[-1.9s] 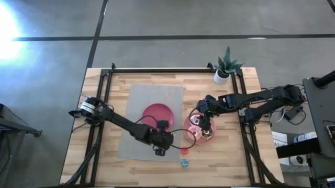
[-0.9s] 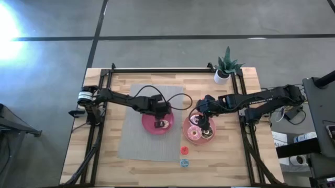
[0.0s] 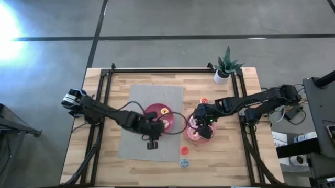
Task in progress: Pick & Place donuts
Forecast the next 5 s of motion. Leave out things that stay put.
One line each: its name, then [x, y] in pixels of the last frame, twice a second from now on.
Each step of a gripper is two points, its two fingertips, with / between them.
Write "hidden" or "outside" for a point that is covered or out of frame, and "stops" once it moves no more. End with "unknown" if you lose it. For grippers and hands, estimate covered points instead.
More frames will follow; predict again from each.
robot's left gripper: [162, 130]/[162, 134] [147, 136]/[147, 140] [135, 127]/[135, 131] [132, 125]/[132, 130] [132, 125]/[132, 129] [132, 125]/[132, 129] [132, 125]/[132, 129] [130, 120]/[131, 124] [129, 117]/[131, 121] [128, 115]/[130, 118] [128, 115]/[129, 118]
robot's right gripper: [195, 132]/[196, 127] [189, 142]/[192, 140] [189, 155]/[193, 154] [186, 152]/[191, 151] [185, 149]/[189, 149] [183, 151]/[187, 151] [176, 146]/[177, 146] [164, 117]/[164, 117] [155, 110]/[155, 110] [155, 112]/[156, 110] [162, 107]/[165, 102]

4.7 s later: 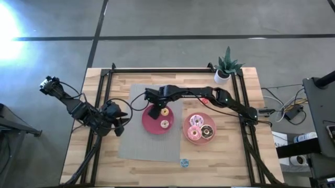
robot's right gripper: [156, 110]/[158, 106] [171, 104]/[173, 100] [194, 102]/[198, 99] [205, 103]/[210, 102] [205, 103]/[209, 102] [204, 100]/[209, 99] [203, 100]/[205, 99] [185, 98]/[185, 98] [159, 118]/[159, 118] [154, 125]/[154, 124] [156, 124]/[159, 119]

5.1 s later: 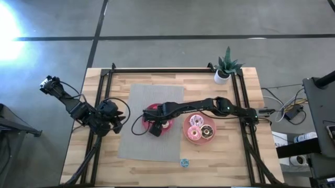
small blue donut: [184, 163] hidden hidden hidden hidden hidden hidden hidden hidden [149, 119] [149, 119]
robot's right gripper: [157, 125]/[159, 119] [167, 136]/[167, 130] [184, 161]/[183, 155] [185, 164]/[184, 158] [184, 164]/[183, 158] [180, 153]/[180, 152] [153, 122]/[154, 122] [148, 119]/[149, 118] [150, 117]/[151, 112] [158, 123]/[159, 118] [185, 121]/[188, 118]

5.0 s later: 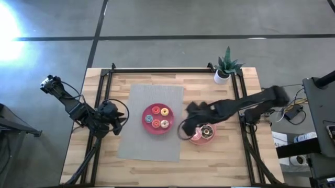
robot's left gripper: [125, 115]/[126, 118] [136, 124]/[136, 128] [135, 116]/[134, 119] [127, 113]/[126, 117] [132, 114]/[131, 117] [132, 114]/[131, 116] stops
robot's right gripper: [185, 121]/[188, 118] [180, 121]/[181, 117] [190, 116]/[189, 113] [201, 107]/[201, 105] [206, 102]/[206, 101] stops

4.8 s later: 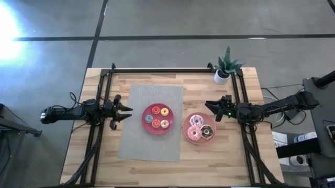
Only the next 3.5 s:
robot's right gripper: [205, 104]/[206, 102] [211, 113]/[210, 109] stops

